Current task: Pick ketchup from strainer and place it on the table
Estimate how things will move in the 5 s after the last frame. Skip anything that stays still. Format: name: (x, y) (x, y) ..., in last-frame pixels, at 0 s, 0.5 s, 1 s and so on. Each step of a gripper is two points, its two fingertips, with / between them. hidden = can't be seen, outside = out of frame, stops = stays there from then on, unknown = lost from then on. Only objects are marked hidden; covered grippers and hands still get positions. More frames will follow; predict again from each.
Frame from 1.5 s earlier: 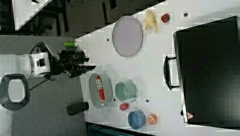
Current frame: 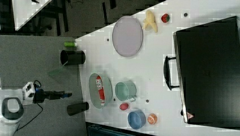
red ketchup bottle: (101, 90) (101, 90) (101, 90) (100, 89) (100, 89) (99, 88) (86, 89) (71, 83) (96, 65) (119, 64) (139, 70)
black robot gripper: (72, 95)/(65, 92) (82, 94)/(76, 93) (99, 93)/(93, 92) (102, 92)/(97, 91) (102, 90)/(98, 89) (102, 88)/(98, 87) (90, 89)/(86, 88) (74, 82)/(70, 81) (101, 65)/(96, 63) (124, 64)/(120, 62) (144, 71)/(140, 69)

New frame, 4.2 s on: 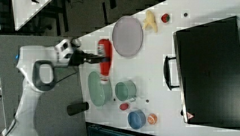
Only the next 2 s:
red ketchup bottle: (105, 59) (126, 66) (139, 71) (141, 76) (142, 78)
black robot gripper: (109, 59)/(105, 57) (131, 66)/(127, 64) (145, 72)/(140, 70) (145, 75)/(141, 74) (145, 77)/(142, 76)

